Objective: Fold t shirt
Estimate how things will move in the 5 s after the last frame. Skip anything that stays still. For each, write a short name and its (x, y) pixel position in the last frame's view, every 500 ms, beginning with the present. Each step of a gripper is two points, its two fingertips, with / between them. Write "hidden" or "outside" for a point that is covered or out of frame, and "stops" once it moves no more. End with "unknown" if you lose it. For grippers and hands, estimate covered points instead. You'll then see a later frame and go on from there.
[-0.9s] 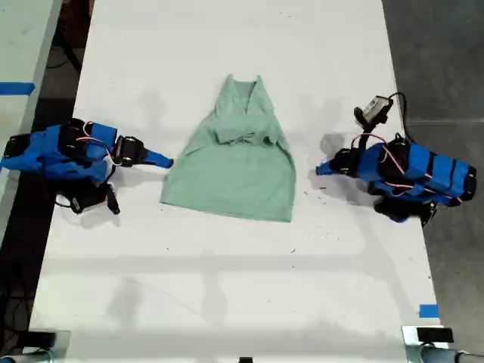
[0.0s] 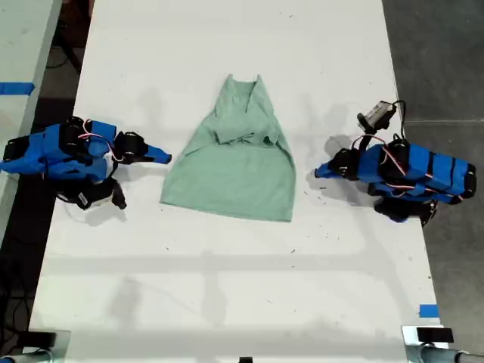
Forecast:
green t-shirt: (234, 160) (234, 160) (234, 160) (252, 163) (248, 162) (245, 161) stops
robot's right gripper: (318, 172)/(319, 172) (306, 179)/(308, 180) (292, 185)/(302, 187) (312, 183)/(314, 183) (284, 173)/(286, 173) (245, 187)/(247, 187) (279, 176)/(291, 174) (318, 185)/(319, 185) (316, 179)/(317, 180) stops

